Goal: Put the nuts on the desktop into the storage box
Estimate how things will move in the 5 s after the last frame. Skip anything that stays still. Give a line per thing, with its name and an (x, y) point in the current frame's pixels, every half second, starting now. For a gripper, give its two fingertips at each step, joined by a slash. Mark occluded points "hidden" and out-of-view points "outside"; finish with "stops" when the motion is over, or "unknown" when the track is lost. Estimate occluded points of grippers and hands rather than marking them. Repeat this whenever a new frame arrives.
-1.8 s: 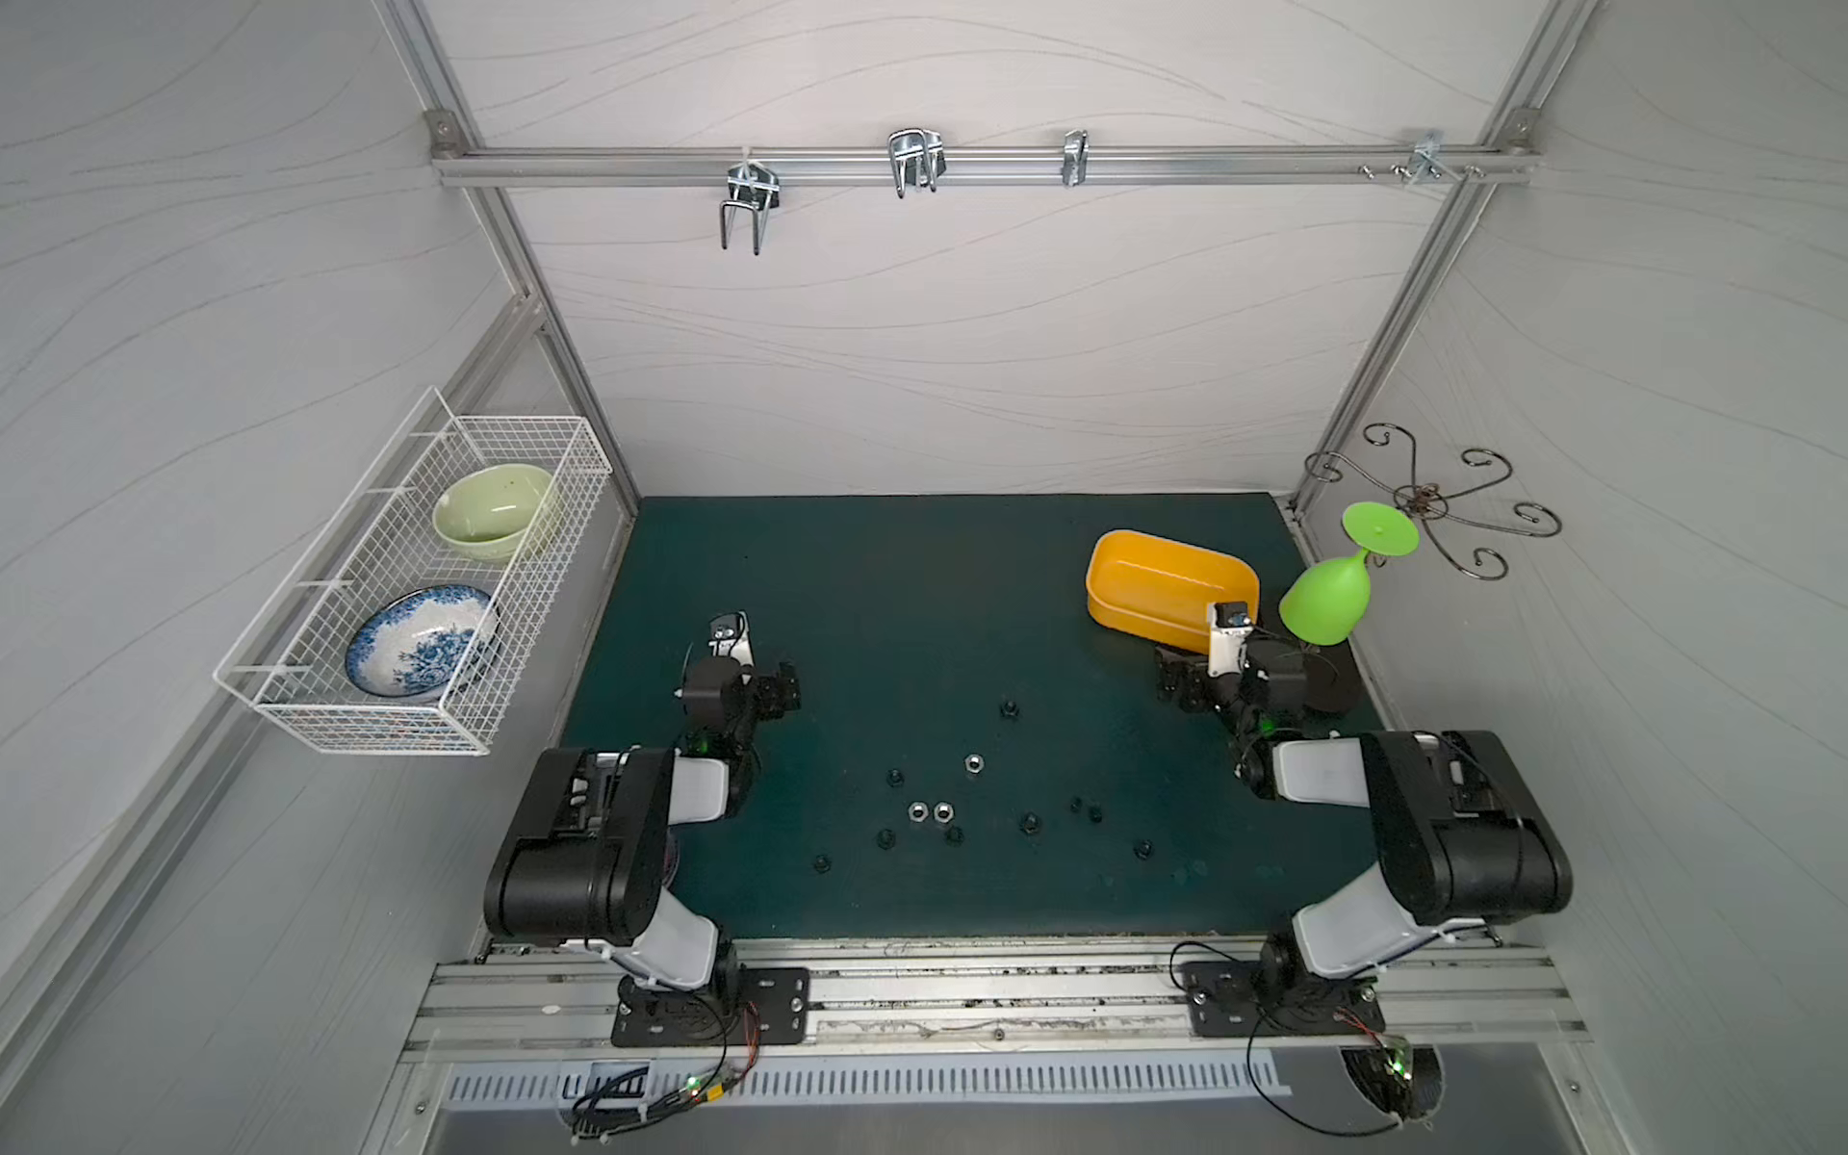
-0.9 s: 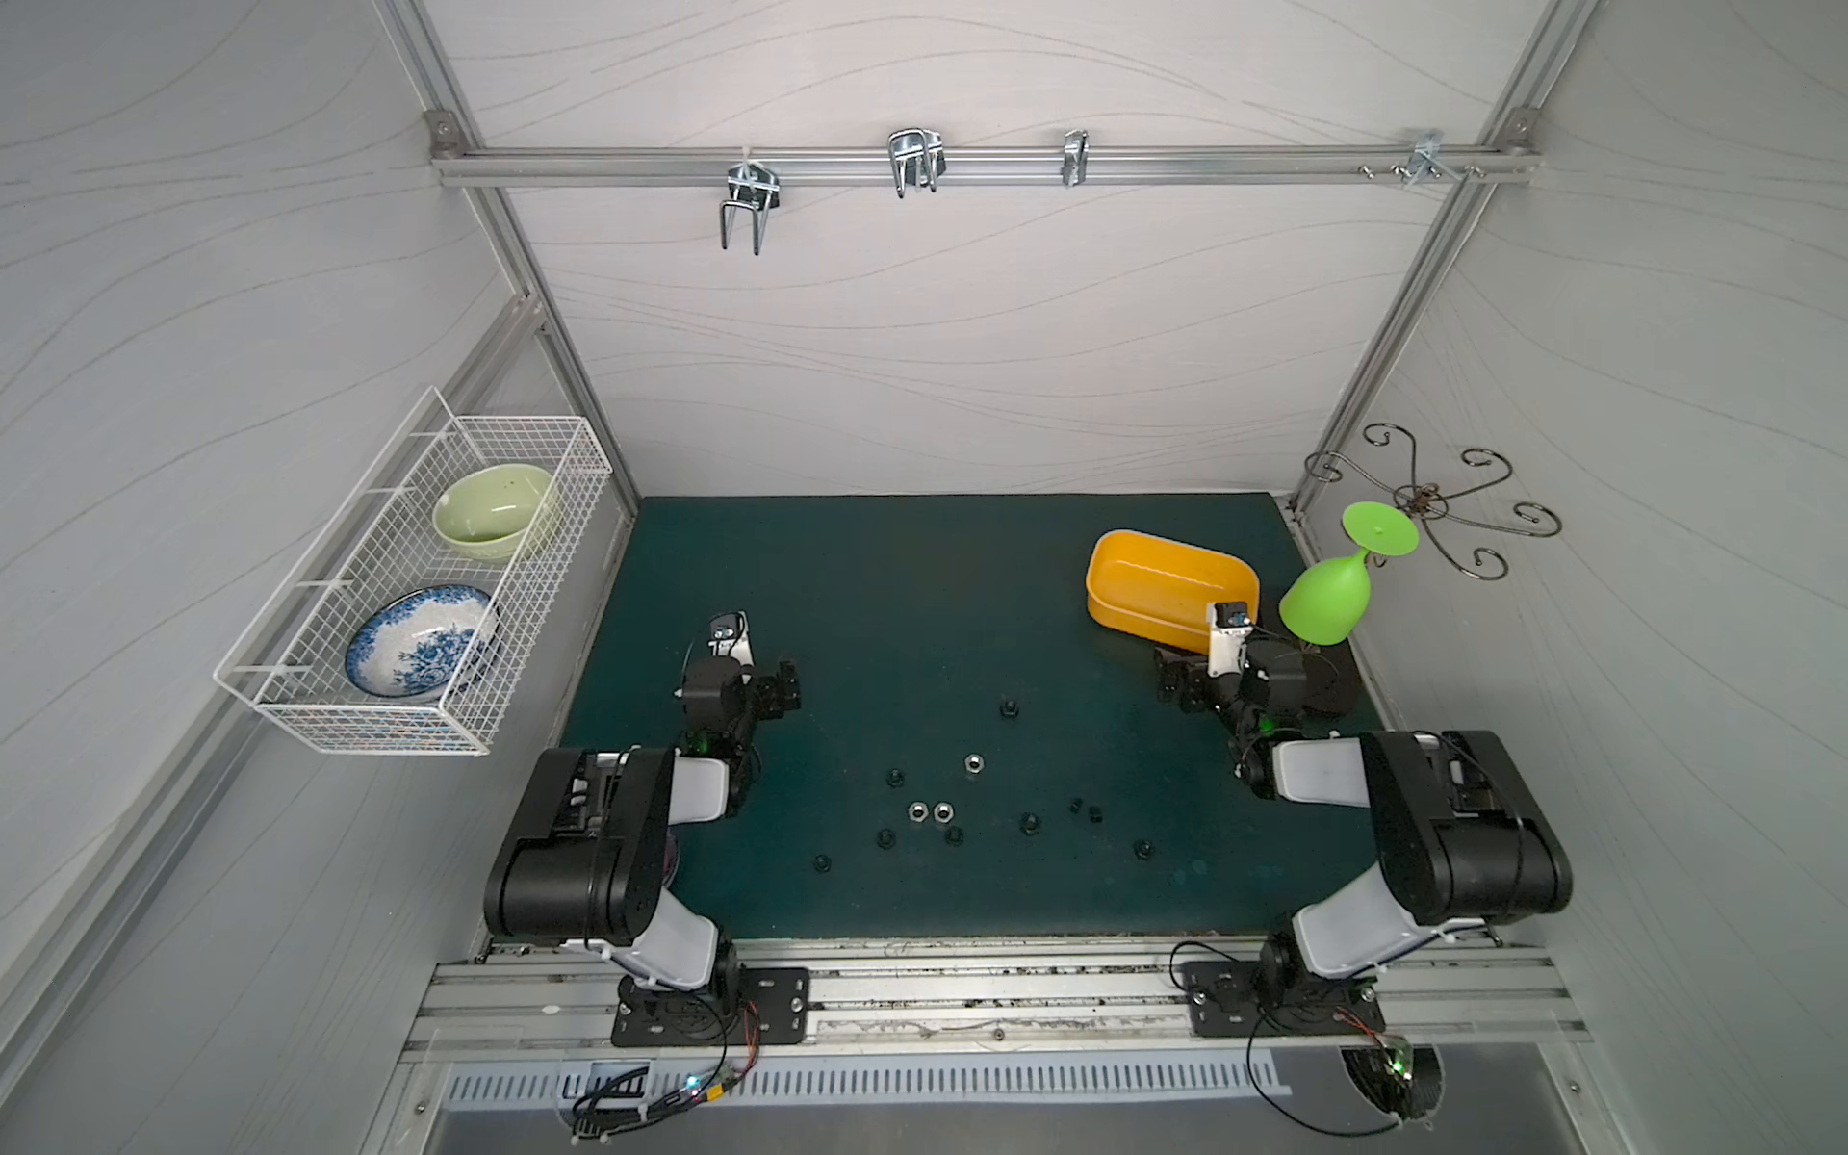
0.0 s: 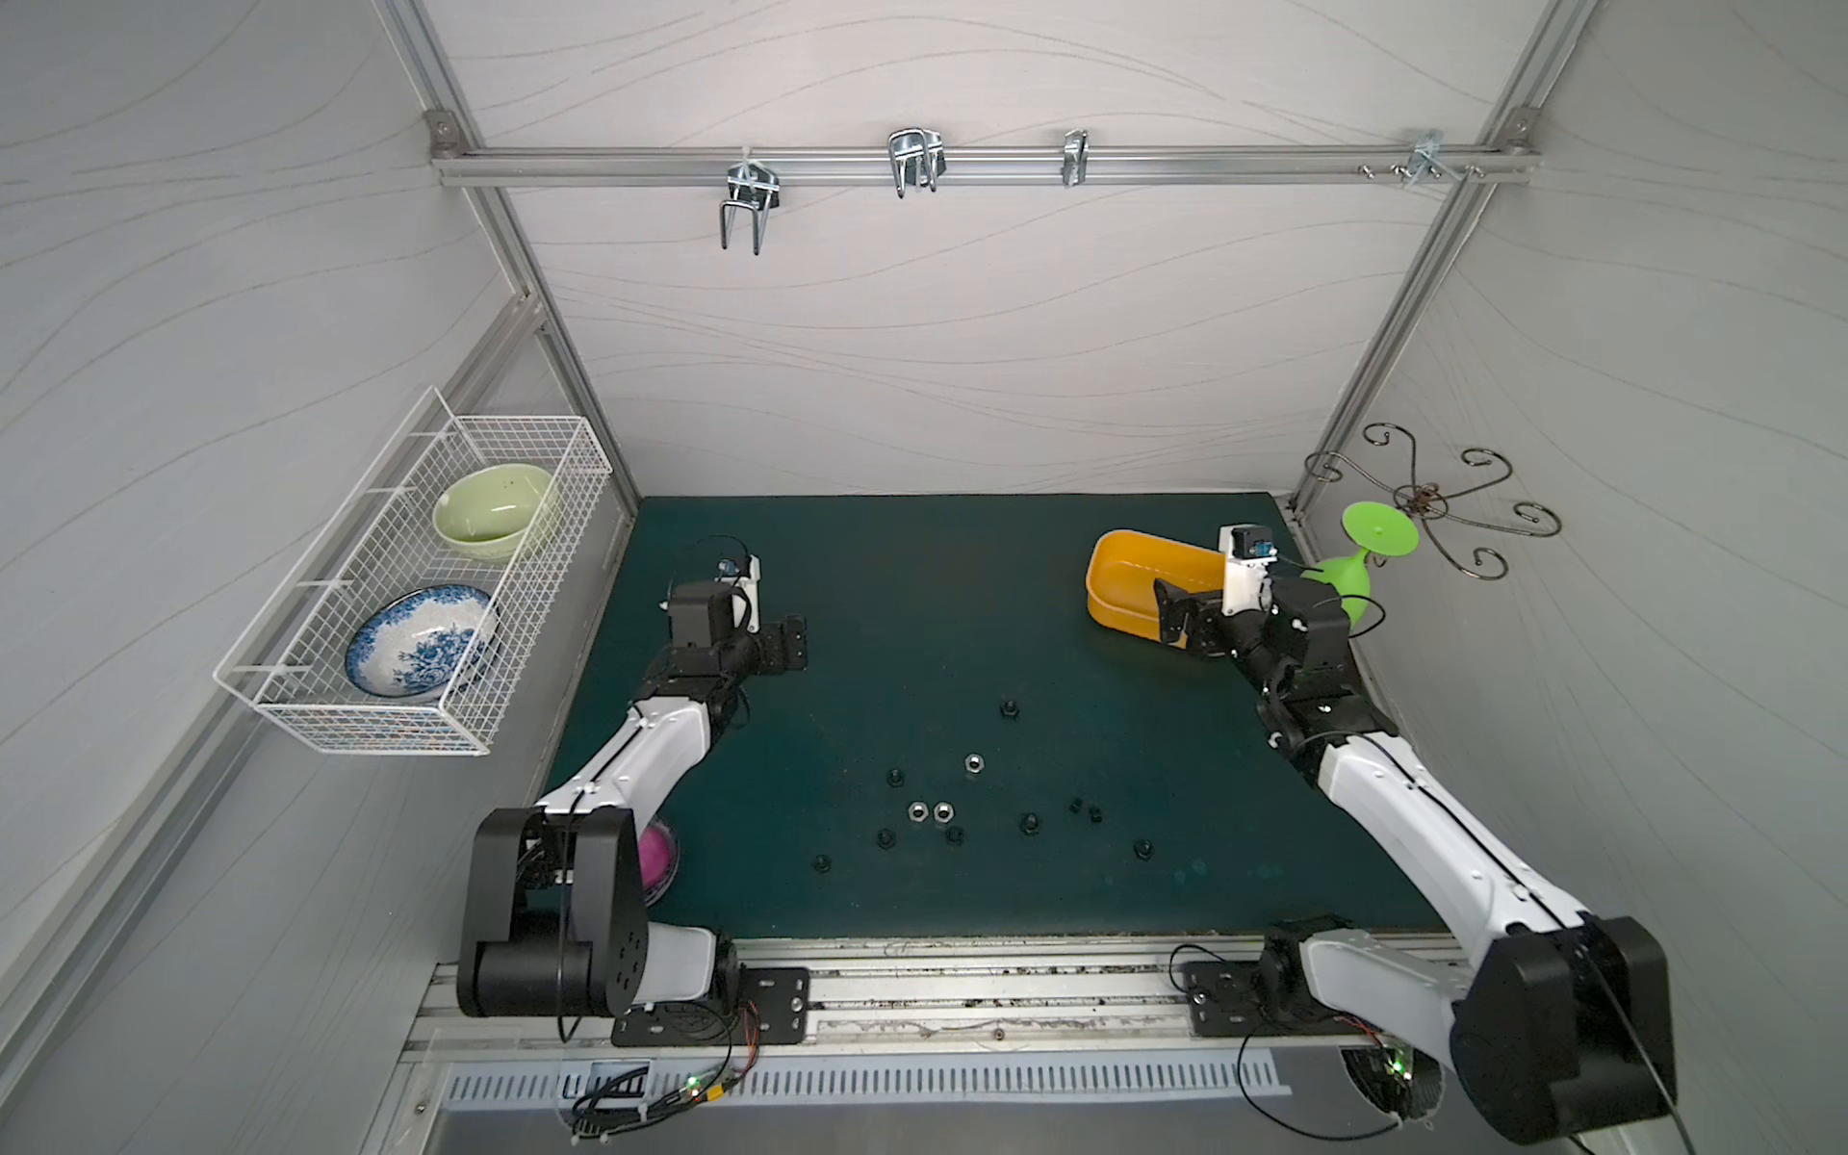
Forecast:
yellow storage box: (1172, 592) (1172, 592) (1172, 592) (1172, 592) (1139, 594) (1090, 597) (1071, 598) (1071, 598) (1071, 598) (1021, 598) (971, 598)
left gripper: (803, 664)/(803, 627) (821, 656)/(836, 621) (817, 667)/(836, 635) (812, 675)/(832, 643) (811, 676)/(834, 646) (811, 680)/(835, 651) (821, 676)/(838, 645) (845, 666)/(857, 634) (844, 664)/(855, 632) stops
right gripper: (1166, 641)/(1158, 586) (1133, 626)/(1117, 581) (1084, 614)/(1074, 576) (1051, 602)/(1045, 575) (1021, 603)/(1011, 579) (978, 609)/(966, 588) (1029, 576)/(1021, 546) (1113, 584)/(1110, 547) (1116, 607)/(1113, 574) (1077, 617)/(1072, 593) (1039, 621)/(1033, 600)

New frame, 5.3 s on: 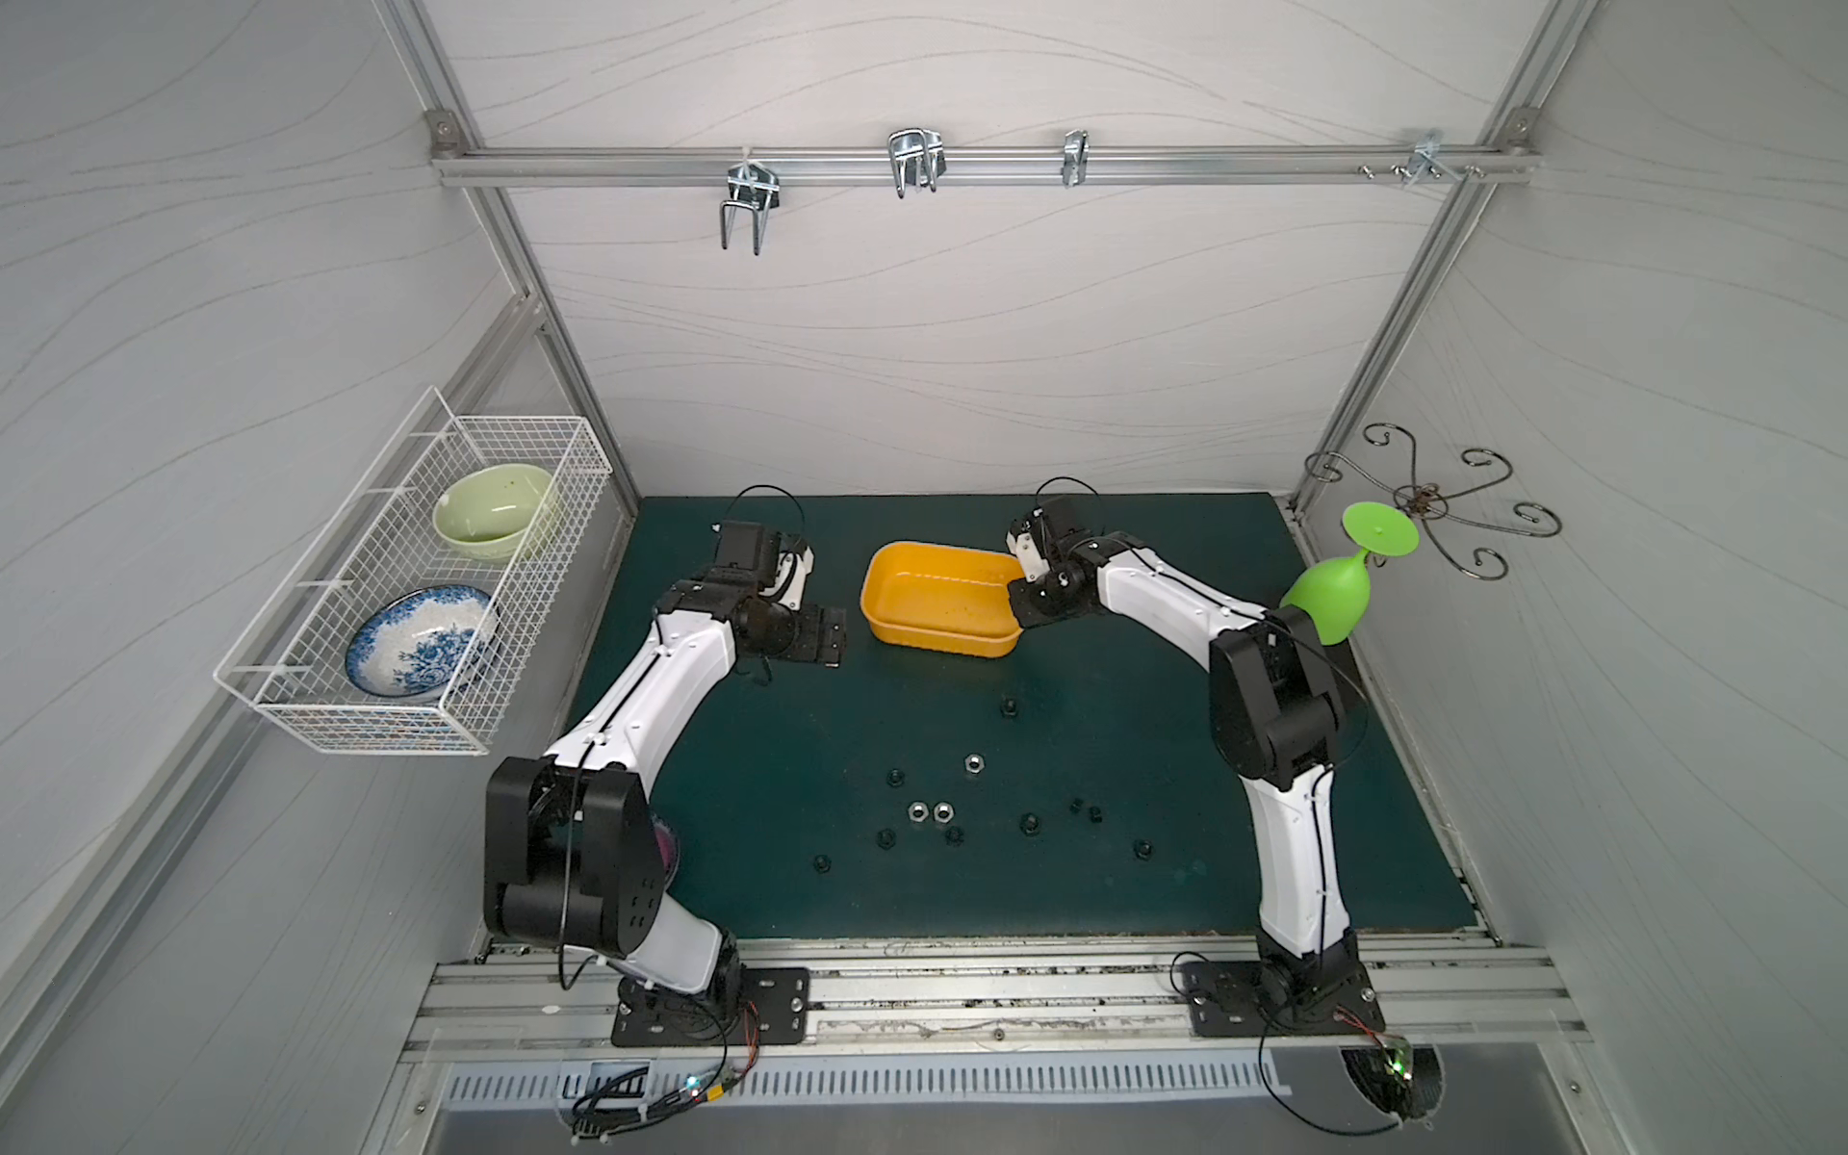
yellow storage box: (944, 598) (924, 618) stops
left gripper: (837, 664)/(843, 618) (837, 667)/(843, 621) (841, 669)/(849, 623) (843, 689)/(864, 647) (840, 720)/(875, 688) (832, 736)/(869, 710) stops
right gripper: (1019, 624)/(1013, 603) (1002, 632)/(996, 612) (1001, 632)/(990, 605) (1016, 649)/(998, 615) (1018, 702)/(995, 675) (1013, 719)/(993, 696) (1019, 719)/(999, 702) (1021, 719)/(1002, 703) (1021, 713)/(1003, 697) (1014, 688)/(994, 665) (1023, 697)/(999, 671)

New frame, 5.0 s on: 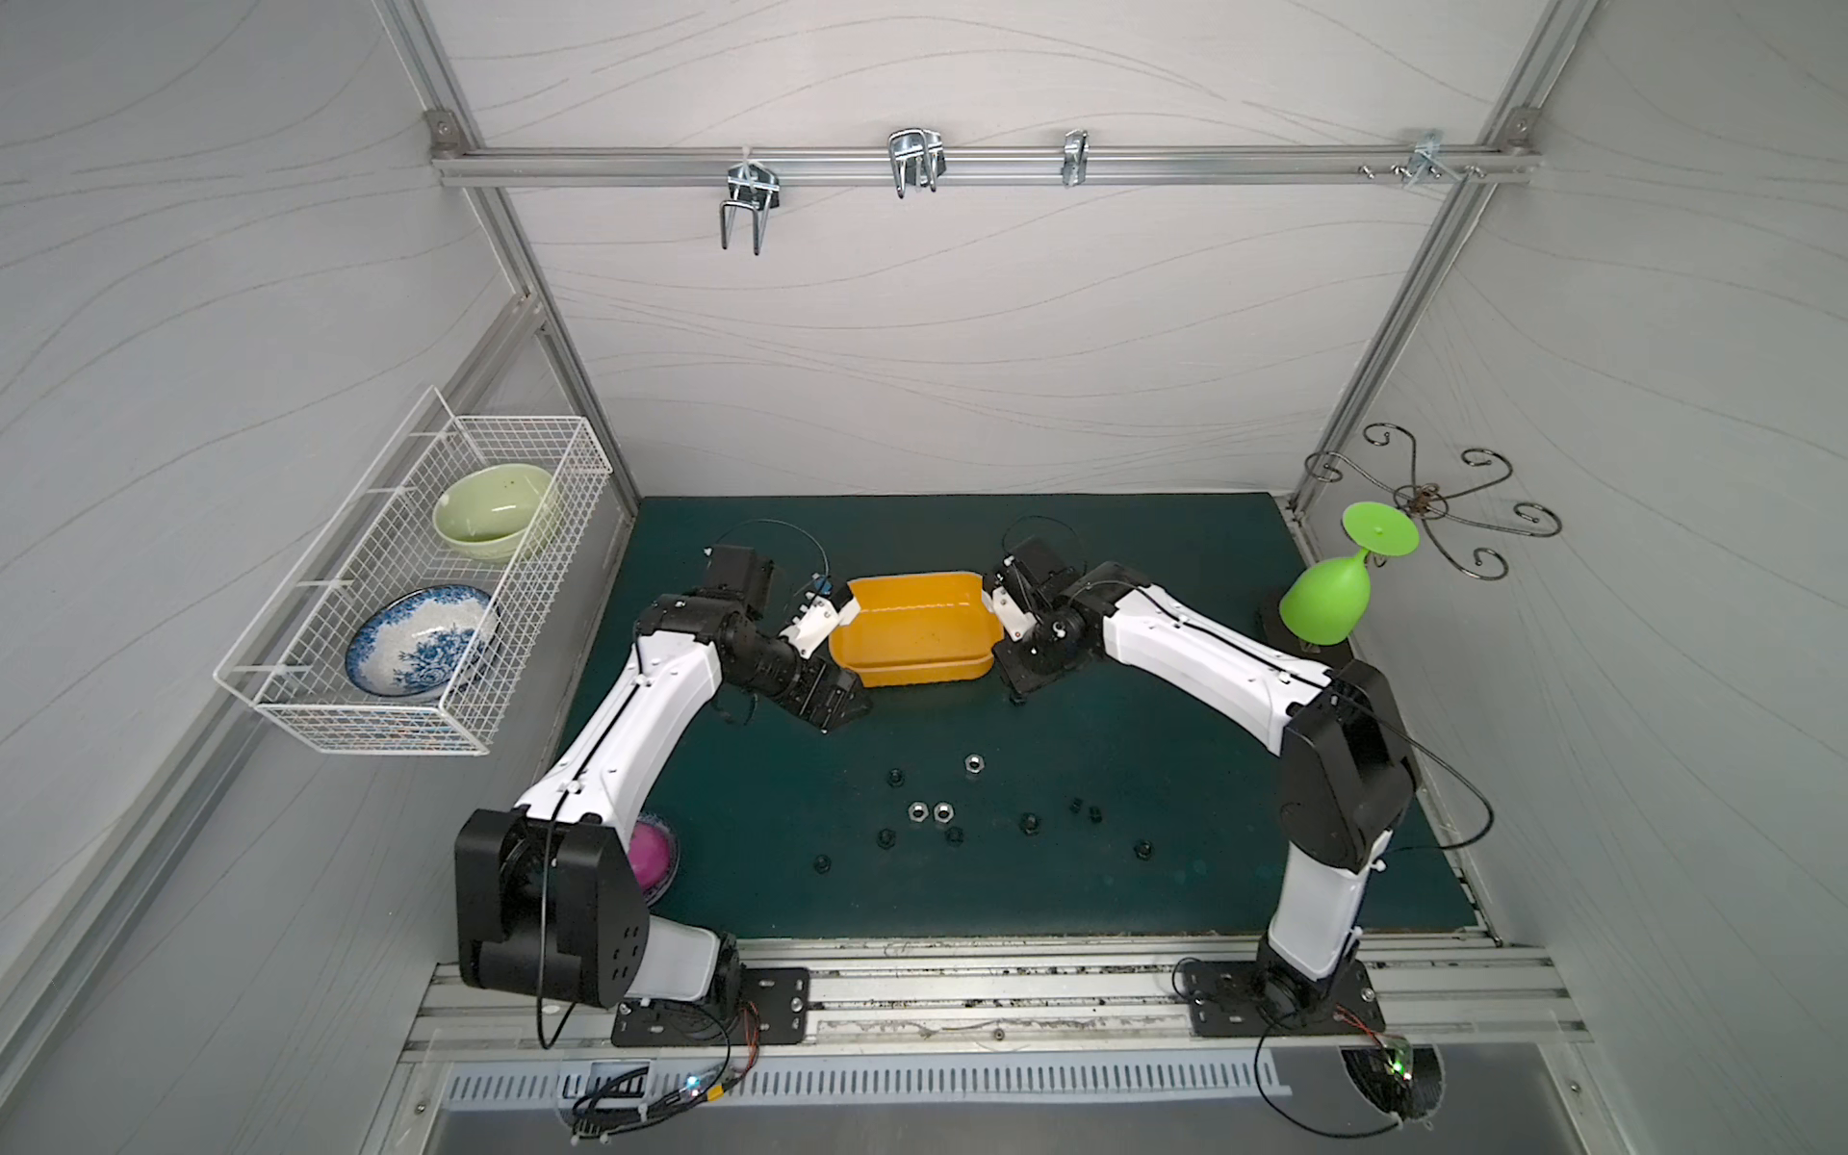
black nut: (1016, 702) (1016, 702) (1014, 699) (1013, 699) (1009, 678) (983, 640) (964, 626) (965, 645) stops
right gripper: (1022, 696)/(999, 670) (1028, 710)/(1005, 690) (1023, 706)/(1003, 690) (1022, 705)/(1004, 692) (1018, 683)/(1001, 672) (992, 646)/(974, 635) (973, 632)/(956, 621) (974, 651)/(956, 639) (976, 658)/(955, 645) (979, 651)/(953, 626) (1006, 615)/(977, 578)

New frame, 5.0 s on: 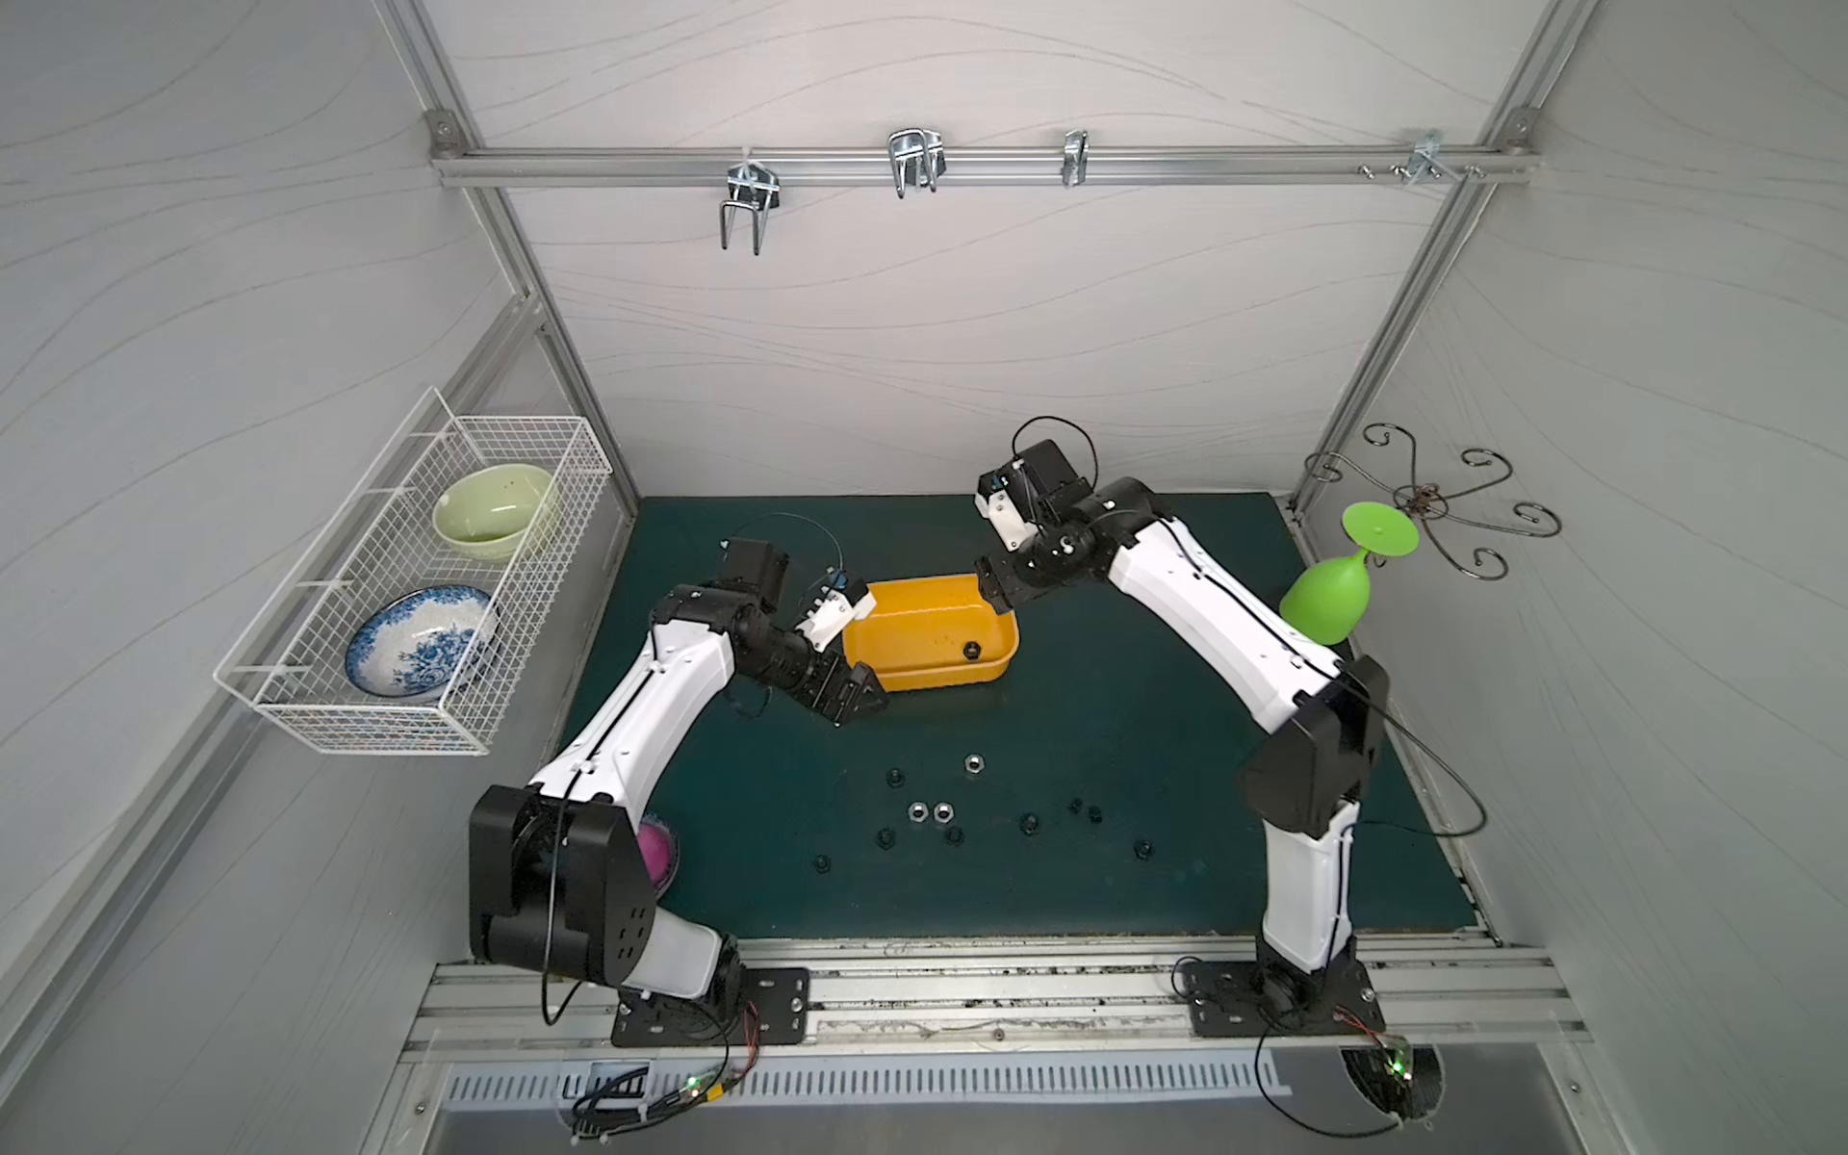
black nut: (1144, 849) (1144, 849) (1144, 849) (1144, 849) (1144, 849) (1144, 849) (1144, 849) (1137, 840) (1112, 798) (1078, 728) (1042, 665)
left gripper: (849, 725)/(884, 699) (875, 732)/(915, 713) (908, 749)/(950, 734) (941, 768)/(986, 757) (962, 781)/(1008, 772) (962, 783)/(1008, 774) (962, 783)/(1008, 774) (963, 785)/(1010, 775) (955, 776)/(1004, 762) (931, 744)/(979, 723) (907, 717)/(954, 691)
right gripper: (1008, 612)/(979, 575) (1051, 716)/(1022, 671) (1090, 774)/(1063, 728) (1129, 821)/(1102, 775) (1149, 849)/(1122, 807) (1146, 851)/(1119, 821) (1149, 855)/(1127, 834) (1144, 847)/(1123, 829) (1121, 807)/(1101, 790) (1087, 737)/(1069, 722) (1051, 673)/(1034, 659)

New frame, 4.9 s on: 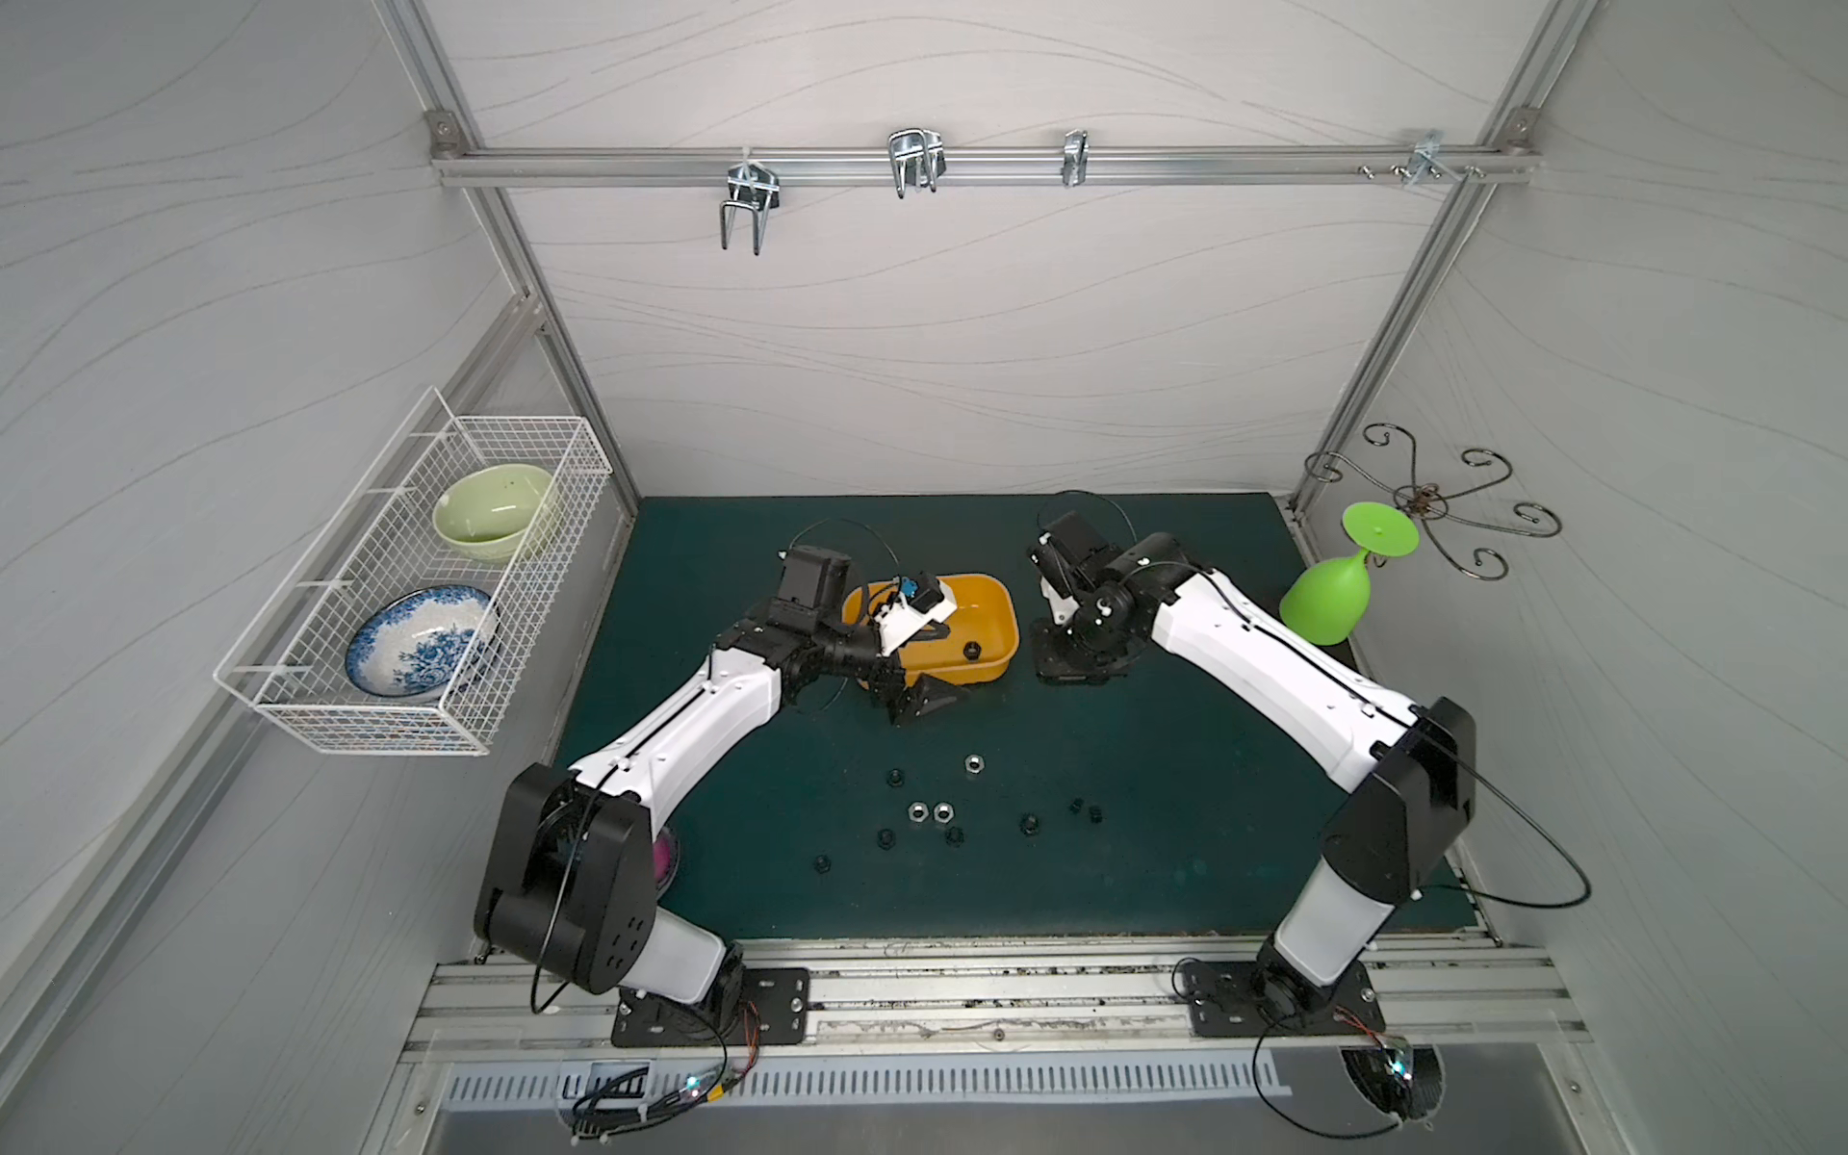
black nut: (1051, 673) (1008, 632) (964, 618) (956, 627) (956, 632) (957, 631) (958, 630) hidden hidden hidden hidden
left gripper: (913, 719)/(959, 693) (884, 707)/(933, 684) (863, 699)/(915, 673) (858, 707)/(910, 681) (858, 710)/(910, 684) (860, 706)/(912, 680) (862, 703)/(914, 677) (881, 710)/(931, 686) (911, 725)/(958, 703) (941, 739)/(985, 721) (957, 752)/(999, 735)
right gripper: (1060, 681)/(1042, 667) (1016, 641)/(999, 627) (973, 624)/(956, 612) (964, 632)/(947, 621) (970, 634)/(950, 617) (998, 600)/(981, 569) (1025, 565)/(1013, 522) (1057, 592)/(1045, 543) (1092, 661)/(1079, 610) (1127, 729)/(1113, 677) (1130, 791)/(1108, 743)

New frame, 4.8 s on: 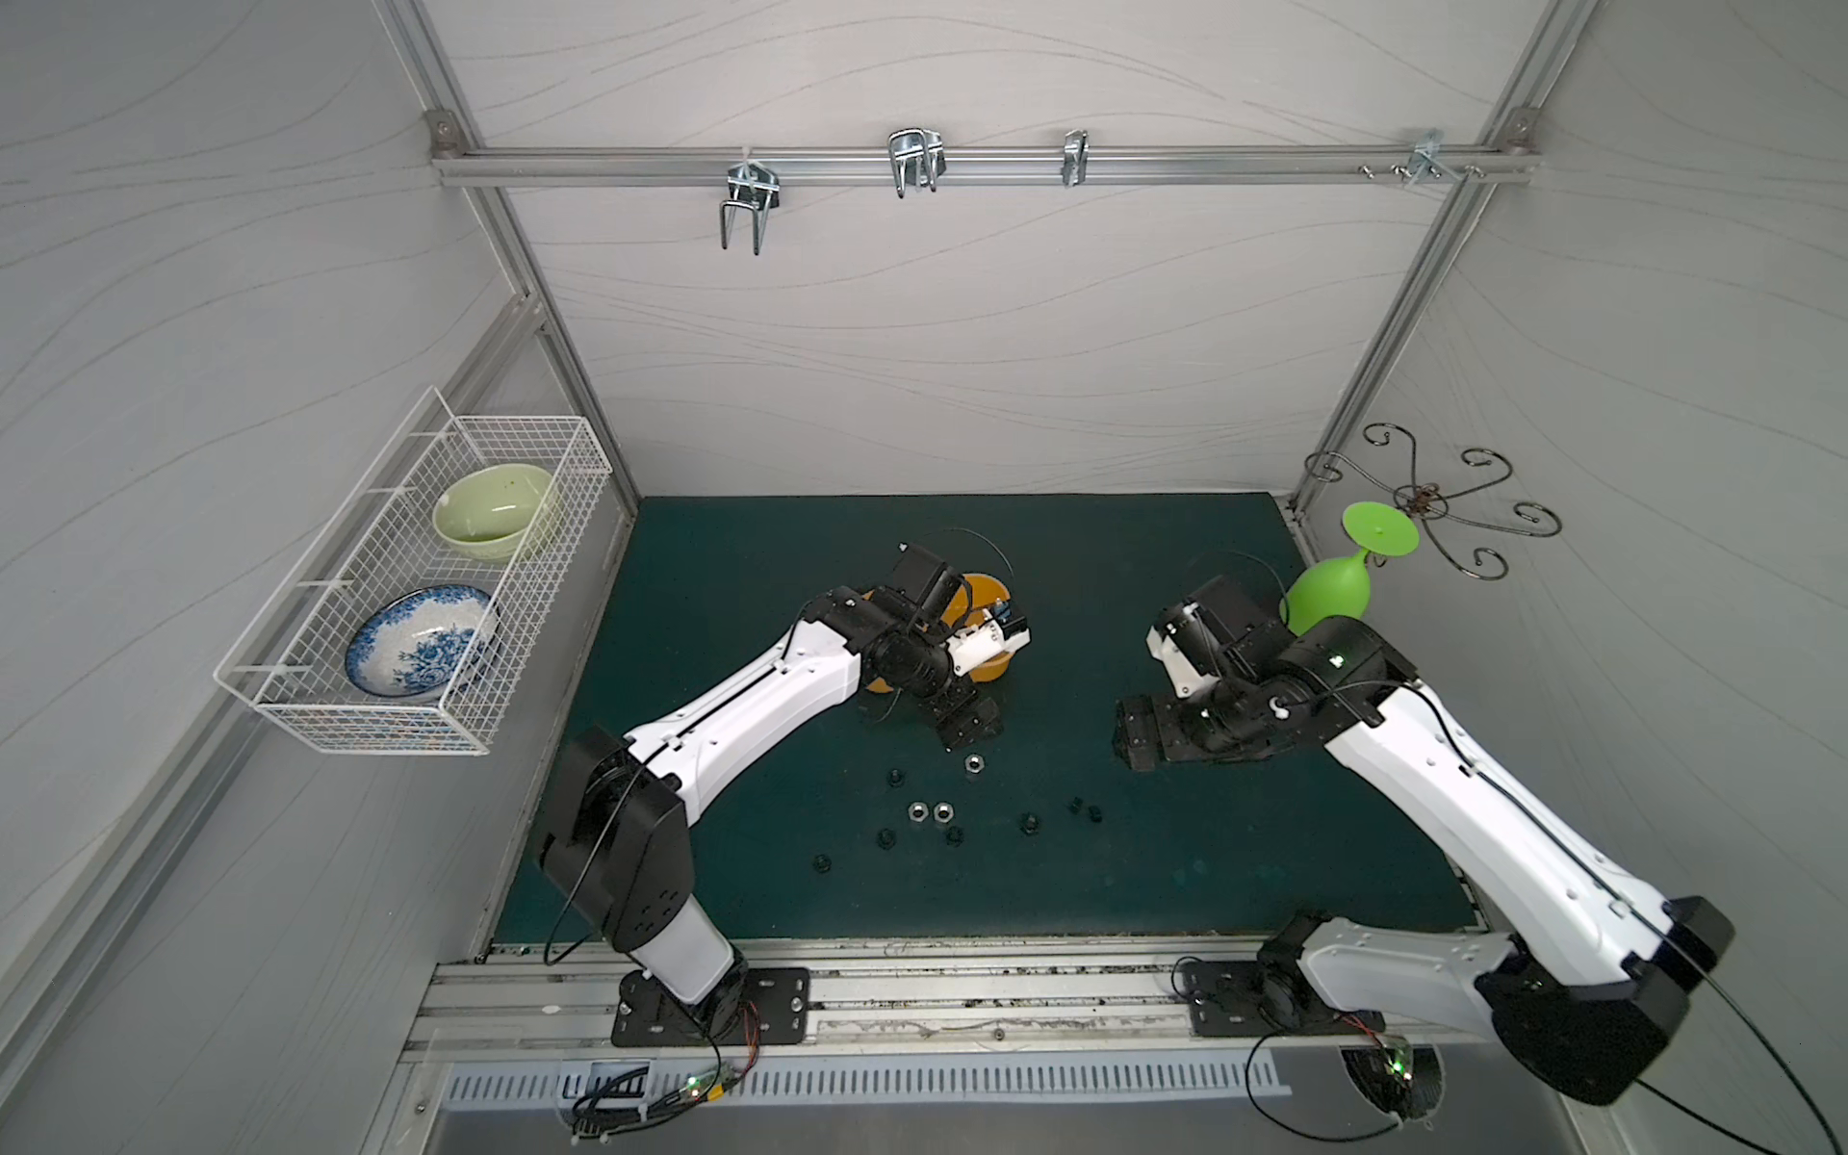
left gripper: (956, 748)/(999, 731) (959, 759)/(999, 742) (962, 768)/(996, 757) (963, 771)/(995, 762) (964, 775)/(994, 768) (963, 776)/(989, 770) (962, 774)/(981, 768) (960, 762)/(977, 757) (942, 706)/(960, 700) (918, 661)/(935, 655) (899, 639)/(917, 635)
right gripper: (1135, 771)/(1117, 719) (1123, 820)/(1094, 780) (1100, 843)/(1066, 806) (1102, 849)/(1066, 810) (1105, 854)/(1066, 814) (1106, 855)/(1066, 815) (1106, 851)/(1066, 810) (1106, 845)/(1066, 805) (1104, 832)/(1061, 791) (1071, 806)/(1023, 758) (1028, 767)/(989, 719)

